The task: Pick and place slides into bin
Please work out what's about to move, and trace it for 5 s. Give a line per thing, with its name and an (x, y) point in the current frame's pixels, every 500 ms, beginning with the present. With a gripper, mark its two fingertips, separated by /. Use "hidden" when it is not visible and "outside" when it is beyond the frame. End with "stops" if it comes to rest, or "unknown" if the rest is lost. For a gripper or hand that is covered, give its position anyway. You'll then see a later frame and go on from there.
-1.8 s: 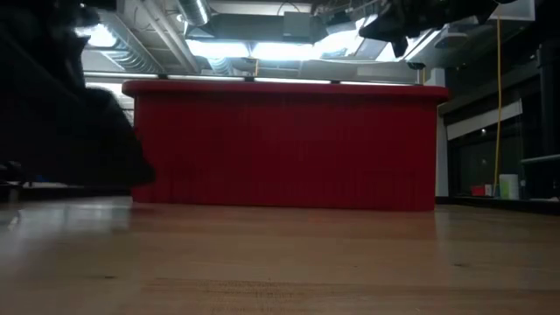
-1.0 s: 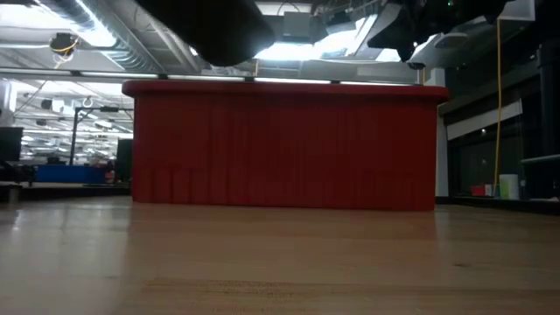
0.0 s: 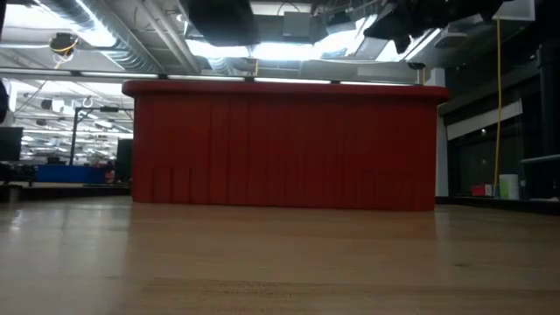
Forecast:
black slide sandal: (222, 14) (229, 42) (229, 71) hidden hidden hidden hidden hidden hidden hidden hidden
left gripper: (224, 3)/(219, 12) (228, 28)/(222, 36) (230, 57)/(223, 62) (225, 84)/(218, 87) (217, 106)/(210, 108) (210, 124)/(203, 126) (206, 135)/(199, 137) (205, 143)/(198, 144) (206, 148)/(196, 150) (210, 148)/(189, 150) (213, 148)/(183, 149)
right gripper: (363, 34)/(400, 53) (358, 18)/(397, 37) (356, 12)/(395, 32) (357, 16)/(395, 34) (358, 21)/(397, 37) (359, 24)/(398, 40) (359, 24)/(398, 41) stops

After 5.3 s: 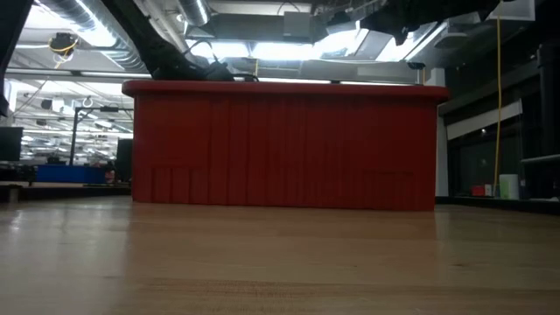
left gripper: (213, 147)/(182, 149) (212, 120)/(179, 117) (226, 79)/(198, 72) (220, 19)/(164, 17) (204, 45)/(144, 47) (182, 55)/(126, 71) (161, 66)/(109, 95) (140, 59)/(100, 110) (140, 61)/(102, 107) (146, 67)/(104, 102) (147, 67)/(105, 101)
right gripper: (359, 25)/(399, 45) (359, 25)/(399, 45) (359, 24)/(399, 44) (364, 0)/(397, 20) (368, 0)/(394, 43) (376, 0)/(411, 45) (384, 1)/(428, 47) (415, 1)/(443, 59) (441, 1)/(454, 63) (447, 11)/(460, 67) (447, 30)/(465, 77)

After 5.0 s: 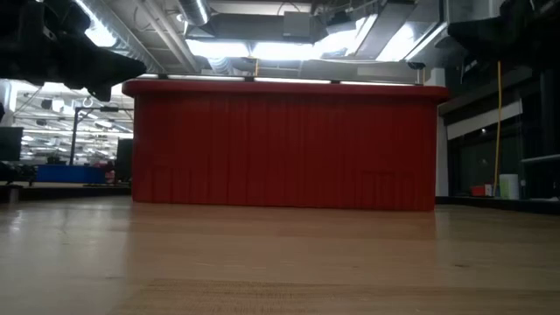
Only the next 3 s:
right gripper: (447, 30)/(465, 77) (447, 48)/(465, 94) (446, 60)/(465, 104) (446, 60)/(465, 104) (466, 54)/(480, 101) (471, 52)/(482, 99) (471, 52)/(482, 99)

